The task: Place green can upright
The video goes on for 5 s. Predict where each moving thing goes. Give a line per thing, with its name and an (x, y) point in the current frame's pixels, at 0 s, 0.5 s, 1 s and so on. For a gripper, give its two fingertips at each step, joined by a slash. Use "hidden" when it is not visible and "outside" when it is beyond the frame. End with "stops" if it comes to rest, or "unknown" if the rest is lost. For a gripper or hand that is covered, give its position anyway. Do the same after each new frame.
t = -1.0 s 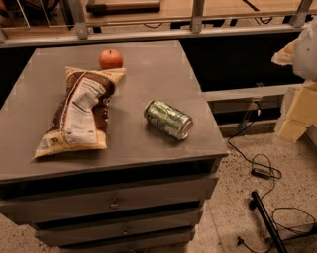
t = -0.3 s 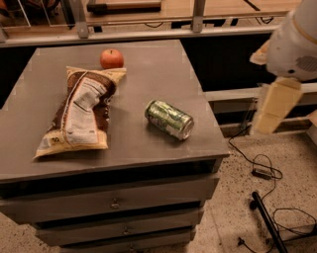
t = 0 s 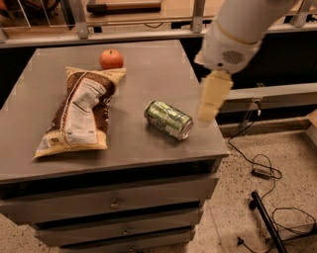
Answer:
green can: (168, 120) (168, 120) (168, 120) (168, 120) (168, 120) (168, 120) (168, 120) (170, 119) (175, 116) (183, 107) (195, 93)
robot gripper: (204, 125)/(203, 112) (169, 120)/(171, 107) (168, 119)/(170, 106) (155, 123)/(167, 106) (143, 127)/(164, 105) (137, 129)/(164, 106) (144, 131)/(172, 108) (148, 128)/(171, 108) (156, 122)/(170, 106) (163, 114)/(177, 99) (174, 99)/(187, 86)

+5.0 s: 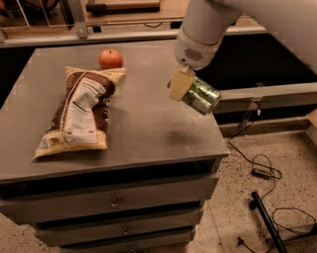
green can: (195, 93) (196, 92) (192, 84) (184, 73) (172, 67) (165, 68) (167, 82) (169, 95) (173, 101) (176, 100) (179, 100)
robot gripper: (174, 99)/(187, 86) (176, 99)/(186, 84) (173, 89)/(177, 71) (168, 76)/(164, 55) (161, 68)/(155, 44) (158, 66)/(151, 41) (161, 79)/(156, 54) (163, 96)/(159, 67) (166, 112)/(161, 68) (186, 112)/(180, 56) (206, 112)/(199, 45)

